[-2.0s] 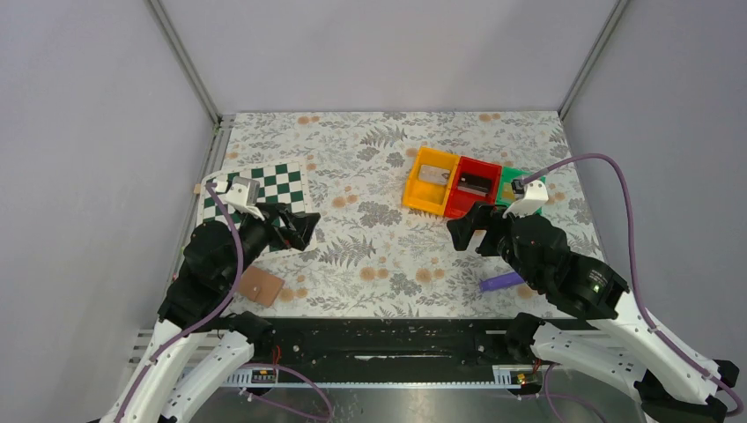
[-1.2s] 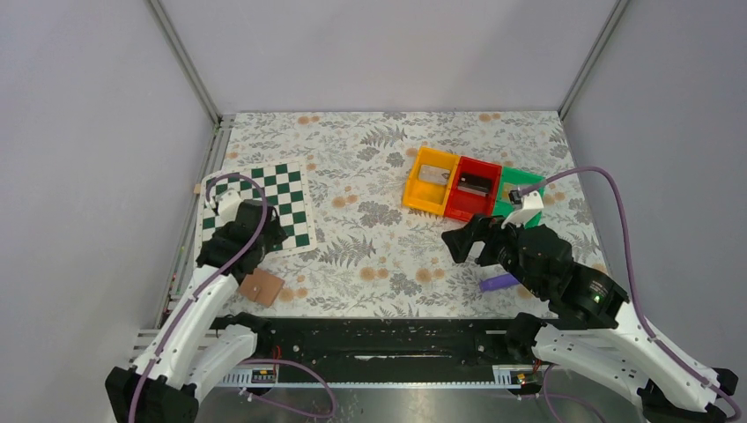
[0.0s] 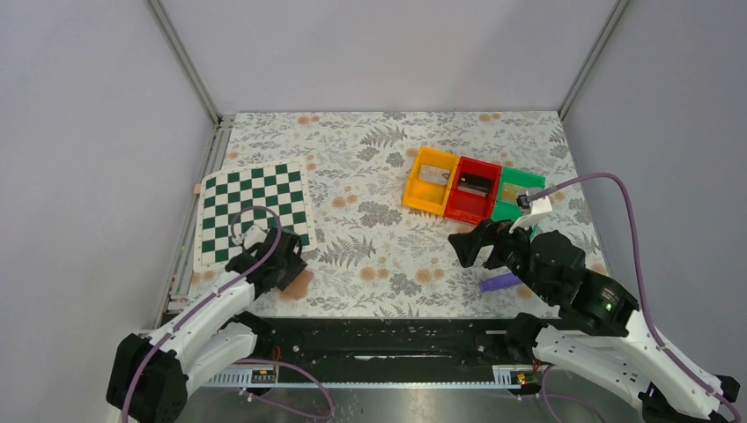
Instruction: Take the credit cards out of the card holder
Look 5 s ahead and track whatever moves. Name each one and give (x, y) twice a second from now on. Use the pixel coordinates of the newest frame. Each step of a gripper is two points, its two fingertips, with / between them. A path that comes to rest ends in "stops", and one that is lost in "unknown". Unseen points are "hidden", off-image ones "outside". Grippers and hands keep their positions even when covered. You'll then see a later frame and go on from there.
brown leather card holder: (293, 280) (314, 279) (314, 279) (326, 284) (341, 289) (350, 292) (361, 292) (377, 291) (379, 292) stops
robot's left gripper: (293, 276)/(301, 267) (311, 267)/(322, 256) (274, 272)/(288, 255) (306, 272)/(317, 260) (336, 271)/(351, 263) (325, 289)/(341, 283) (350, 295)/(361, 291) (365, 300)/(376, 297) (358, 291)/(374, 288) (366, 296)/(383, 296) (371, 297)/(387, 297)
robot's right gripper: (450, 235)/(482, 228) (445, 235)/(477, 228) (421, 254)/(450, 247) (424, 252)/(452, 245) (418, 264)/(437, 261) (390, 283)/(403, 285) (381, 282)/(393, 285) (392, 292)/(404, 295) (388, 292)/(399, 294) (391, 294)/(395, 295) (395, 297)/(397, 297)

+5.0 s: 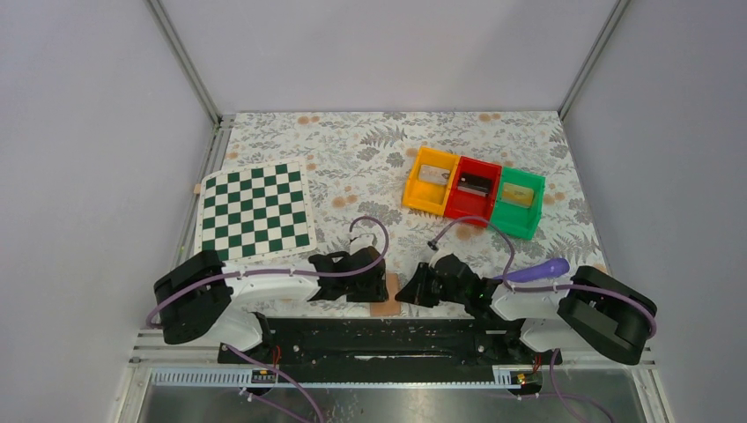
robot's left gripper: (371, 297)/(387, 297) (374, 292)/(384, 292) (374, 290)/(384, 290) (374, 286)/(383, 286) (363, 286)/(374, 287) (379, 287)/(391, 290) (381, 292)/(393, 294) (386, 292)/(399, 295) (387, 293)/(397, 295) (389, 292)/(395, 293) (390, 289)/(390, 289)

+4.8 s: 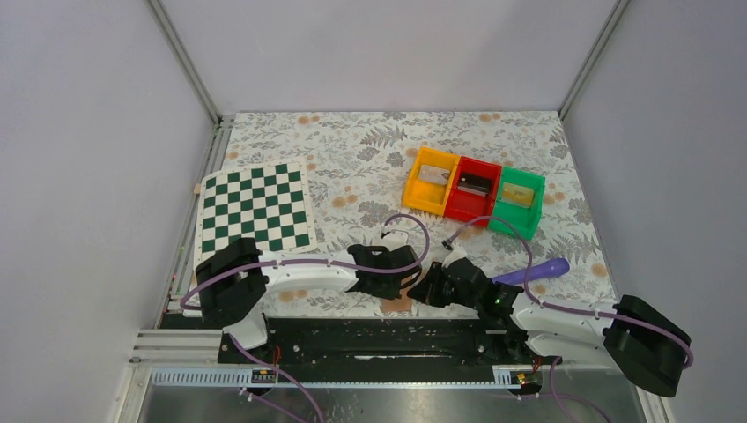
brown leather card holder: (396, 291) (398, 286) (399, 285) (400, 284) (400, 283) (399, 282) (397, 282) (393, 282) (389, 283) (387, 282) (389, 277)
robot's left gripper: (391, 292)/(391, 292) (363, 280)/(363, 280) (350, 281)/(372, 283) (369, 277)/(394, 281) (375, 283)/(384, 284) (377, 281)/(377, 281) (378, 283)/(378, 283) (376, 283)/(376, 283) (375, 286)/(375, 286) (371, 285)/(371, 285) (363, 286)/(363, 286)
robot's right gripper: (408, 293)/(409, 293) (410, 289)/(411, 289) (410, 283)/(411, 283) (411, 284)/(412, 284) (412, 283)/(413, 283) (414, 282)/(415, 282) (396, 269)/(417, 264) (384, 292)/(410, 281) (379, 296)/(406, 284) (383, 296)/(411, 283) (397, 275)/(407, 271)

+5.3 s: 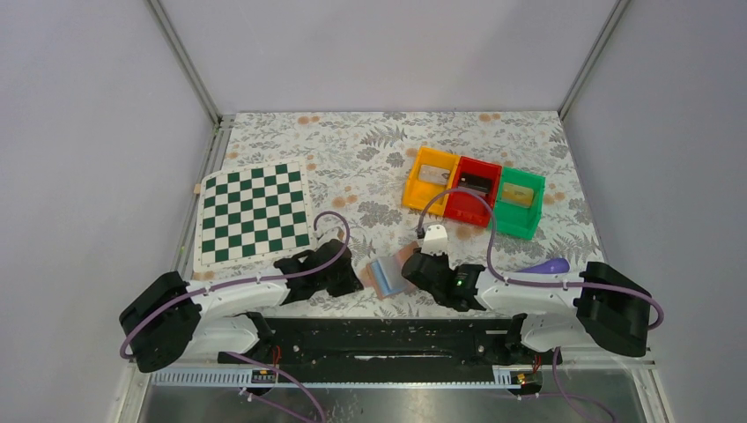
robot's right gripper: (420, 269)/(429, 267) (423, 276)/(434, 274) (398, 263)/(410, 262) (370, 277)/(398, 269) (368, 285)/(396, 276) (376, 283)/(400, 275) (386, 281)/(401, 276) (395, 270)/(412, 266) (412, 269)/(412, 269) (418, 274)/(425, 273) (387, 275)/(405, 270)

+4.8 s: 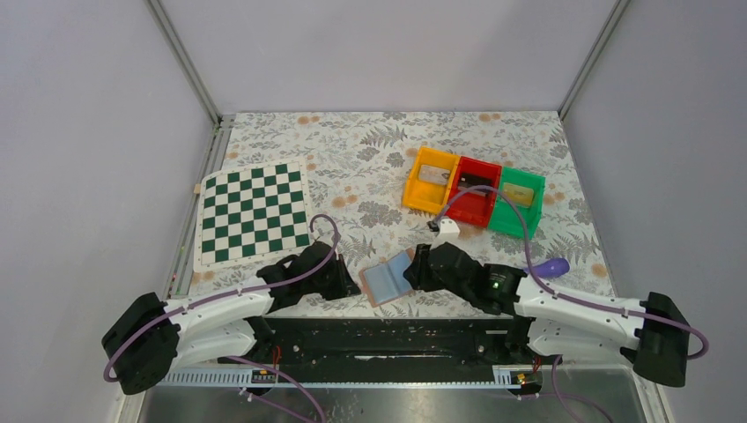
robot's left gripper: (360, 291)/(360, 291) (361, 292)/(361, 292) (360, 292)/(360, 292) (358, 292)/(358, 292) (357, 291)/(357, 291) (356, 291)/(356, 291) (342, 289)/(343, 289) (346, 280)/(351, 278) (349, 282)/(351, 281) (343, 287)/(343, 287) (339, 291)/(339, 291)
robot's right gripper: (404, 273)/(414, 271) (378, 277)/(400, 270) (371, 285)/(393, 276) (377, 280)/(393, 274) (401, 274)/(415, 270) (409, 269)/(424, 266) (386, 277)/(393, 275) (382, 280)/(388, 278) (374, 280)/(388, 275) (364, 287)/(389, 276) (357, 289)/(383, 277)

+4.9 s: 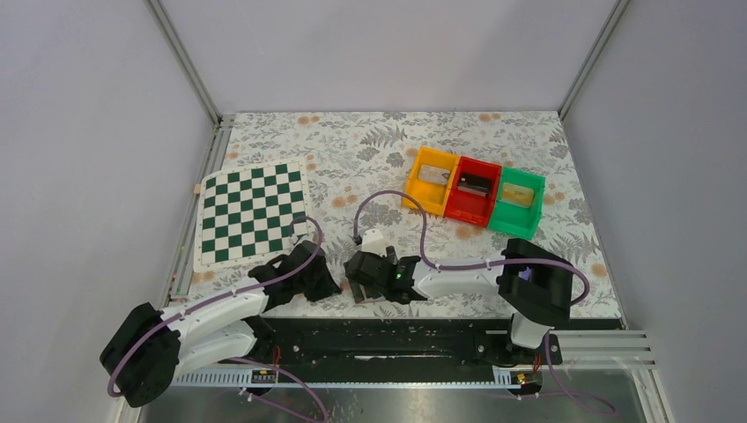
gold credit card: (364, 283) hidden hidden (375, 286) (375, 287) (374, 288) (373, 288) (371, 289) (371, 289) (398, 285) (398, 285)
robot's left gripper: (340, 291)/(340, 291) (338, 291)/(338, 291) (343, 279)/(343, 279) (353, 275)/(353, 275) (355, 276)/(355, 276) (361, 276)/(361, 276) (370, 279)/(370, 279) (376, 281)/(377, 281) (387, 283)/(387, 283) stops
robot's right gripper: (357, 289)/(383, 277) (363, 286)/(382, 278) (366, 287)/(386, 279) (370, 287)/(389, 280) (373, 286)/(391, 282) (369, 285)/(386, 282) (369, 285)/(385, 282) (371, 286)/(392, 282) (387, 278)/(401, 275) (395, 274)/(405, 272) (401, 276)/(408, 275)

